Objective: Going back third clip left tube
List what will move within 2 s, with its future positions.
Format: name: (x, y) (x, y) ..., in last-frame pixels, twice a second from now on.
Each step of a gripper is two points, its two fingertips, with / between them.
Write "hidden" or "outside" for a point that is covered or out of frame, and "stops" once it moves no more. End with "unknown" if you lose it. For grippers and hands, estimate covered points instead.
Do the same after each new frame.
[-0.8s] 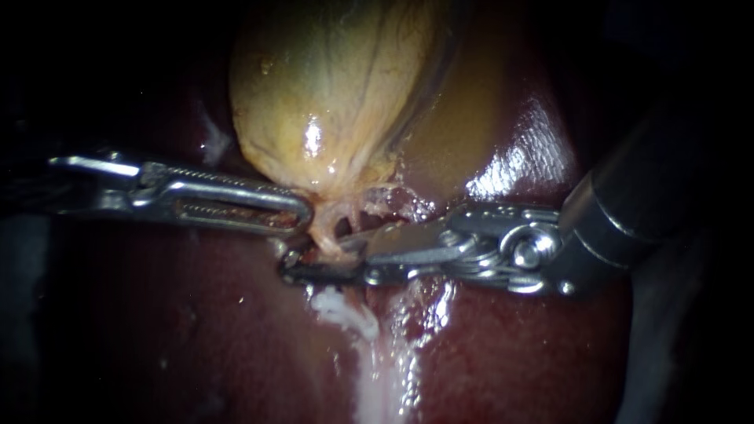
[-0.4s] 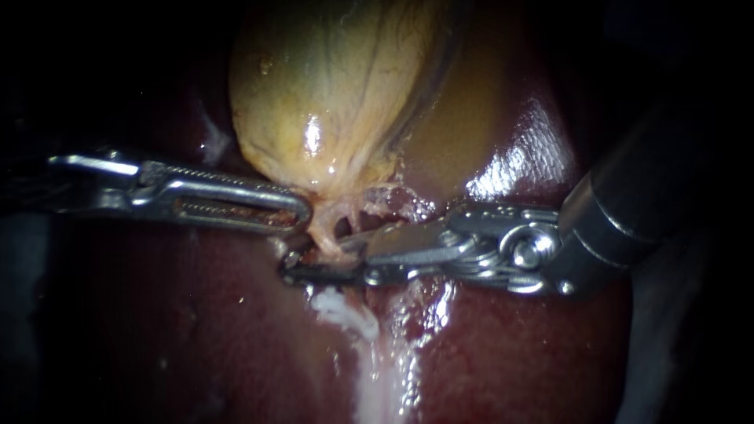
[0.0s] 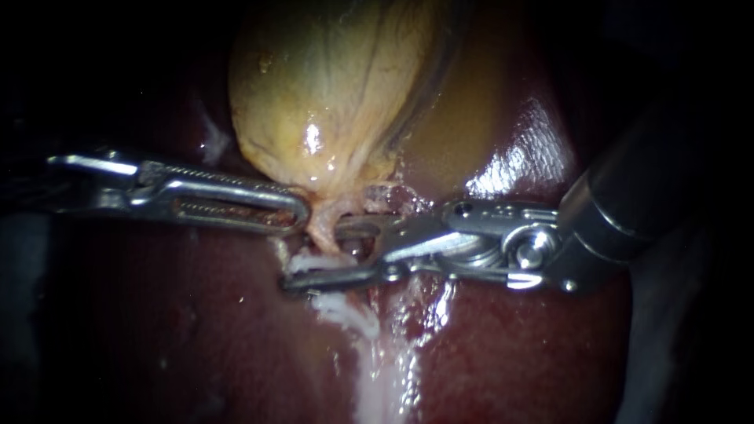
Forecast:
white surgical clip: (319, 263) (322, 269) (320, 269) (333, 267) (345, 266)
left gripper: (309, 217)/(304, 208) (306, 217)/(302, 208) (305, 216)/(300, 207) (327, 216)/(322, 207) (349, 217)/(344, 207)
right gripper: (325, 228)/(283, 285) (338, 241)/(329, 304) (435, 217)/(438, 292) (444, 216)/(447, 291) (452, 214)/(456, 291)

